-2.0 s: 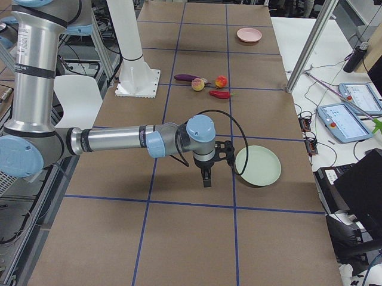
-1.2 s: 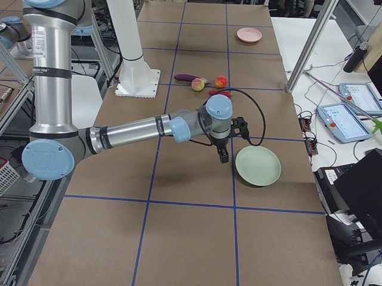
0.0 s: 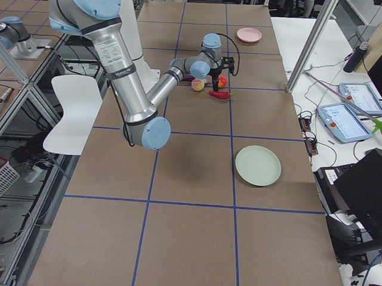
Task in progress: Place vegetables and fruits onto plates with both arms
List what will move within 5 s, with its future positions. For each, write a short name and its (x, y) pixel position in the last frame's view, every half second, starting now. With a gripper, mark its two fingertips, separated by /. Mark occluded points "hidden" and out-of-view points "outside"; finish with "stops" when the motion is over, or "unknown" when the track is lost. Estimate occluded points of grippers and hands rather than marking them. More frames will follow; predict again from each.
yellow-pink peach: (198, 85) (198, 85) (198, 85) (198, 85) (198, 85) (215, 84) (229, 104) (242, 135) (254, 166) (252, 169) (249, 170)
robot's right gripper: (215, 79)/(216, 92) (205, 80)/(205, 90) (202, 77)/(202, 86) (199, 78)/(199, 87) (198, 80)/(198, 88) (212, 76)/(212, 85) (239, 98)/(243, 108) (255, 136)/(262, 149) (256, 144)/(264, 159) (252, 113)/(254, 127) (238, 83)/(237, 95)

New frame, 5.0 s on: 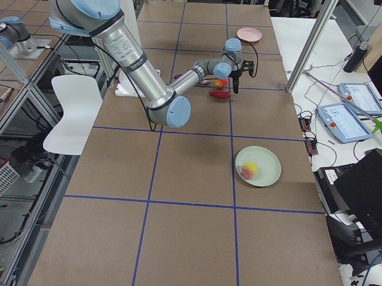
yellow-pink peach: (249, 170) (250, 168) (251, 166) (252, 164) (253, 164) (254, 164) (254, 164) (250, 166) (247, 167) (248, 167) (252, 164)
red pomegranate: (221, 82) (221, 82) (221, 82) (221, 82) (228, 85) (236, 88) (244, 98) (252, 123) (260, 149) (265, 162) (268, 167)
robot's left gripper: outside outside outside outside outside outside outside outside outside outside (226, 2)/(224, 6)
robot's right gripper: (237, 82)/(236, 93) (226, 71)/(225, 80) (222, 73)/(222, 82) (220, 75)/(221, 83) (220, 77)/(221, 84) (228, 76)/(229, 82) (244, 93)/(248, 99) (257, 119)/(263, 127) (263, 144)/(270, 154) (261, 144)/(268, 158) (259, 145)/(266, 160)

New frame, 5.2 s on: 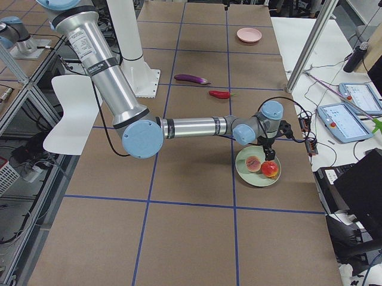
purple eggplant: (191, 79) (191, 79) (191, 79) (191, 79) (191, 79) (191, 79) (191, 79) (203, 71) (216, 63) (229, 55) (239, 43)
robot's left gripper: (227, 8)/(225, 11) (222, 31)/(220, 34) (213, 51)/(212, 57) (205, 64)/(205, 72) (200, 71)/(199, 79) (195, 74)/(193, 82) (195, 76)/(193, 83) (196, 78)/(194, 83) (206, 74)/(205, 77) (233, 55)/(231, 58) (251, 36)/(249, 39)
robot's right gripper: (260, 145)/(267, 159) (262, 144)/(269, 161) (234, 159)/(238, 177) (207, 173)/(211, 192) (204, 176)/(208, 195) stops

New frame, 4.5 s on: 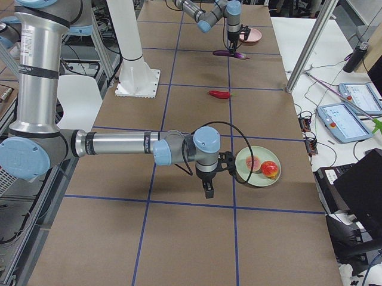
purple eggplant: (230, 54) (239, 43) (249, 31) (254, 29) stops
red chili pepper: (220, 94) (220, 94) (220, 94) (220, 94) (220, 94) (220, 94) (220, 94) (220, 94) (224, 91) (227, 89) (231, 86)
robot's left gripper: (234, 54)/(233, 57) (251, 36)/(249, 39) (256, 28)/(254, 31) (258, 23)/(254, 32) (256, 26)/(253, 35) (242, 49)/(241, 57) (226, 72)/(226, 80) (223, 86)/(222, 93) (220, 90)/(220, 97) (220, 94)/(220, 97) (229, 86)/(229, 89)

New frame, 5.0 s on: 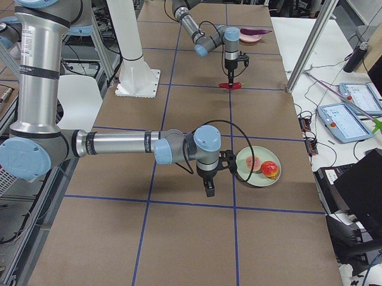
red chili pepper: (231, 86) (245, 63) (253, 42) (249, 32) (247, 34) stops
robot's left gripper: (230, 85)/(230, 88) (247, 66)/(246, 69) (253, 39)/(252, 41) (250, 29)/(248, 32) (252, 25)/(247, 31) (244, 13)/(241, 17) outside outside outside outside outside

